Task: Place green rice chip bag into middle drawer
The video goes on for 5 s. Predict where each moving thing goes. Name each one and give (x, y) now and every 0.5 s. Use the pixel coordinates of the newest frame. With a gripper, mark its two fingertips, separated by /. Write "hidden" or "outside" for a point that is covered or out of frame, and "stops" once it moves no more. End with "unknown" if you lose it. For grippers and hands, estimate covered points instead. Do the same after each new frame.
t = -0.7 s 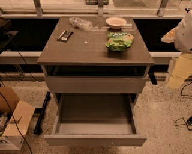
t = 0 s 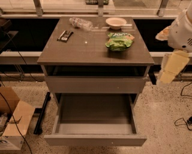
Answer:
green rice chip bag: (119, 42) (119, 42) (119, 42) (119, 42) (119, 42) (119, 42) (118, 41) (116, 40) (115, 38) (116, 37) (120, 42)
robot gripper: (161, 85)/(157, 37) (146, 74)/(146, 34) (142, 70)/(143, 33) (132, 69)/(138, 37) (126, 64)/(134, 36) (122, 58)/(130, 34) (118, 53)/(125, 36) (115, 50)/(121, 38) (115, 47)/(119, 38) (118, 44)/(121, 35) (126, 51)/(128, 38)

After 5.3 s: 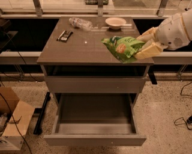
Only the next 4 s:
green rice chip bag: (124, 49) (124, 82) (120, 96) (114, 101) (108, 106) (107, 110) (106, 114) (104, 118) (102, 120)
robot gripper: (132, 57)/(134, 43) (134, 90)/(133, 75) (127, 103)/(127, 90) (117, 106)/(119, 97) (107, 109)/(110, 103) (105, 113)/(109, 107) (104, 117)/(107, 111) (102, 120)/(106, 115) (100, 123)/(103, 118)

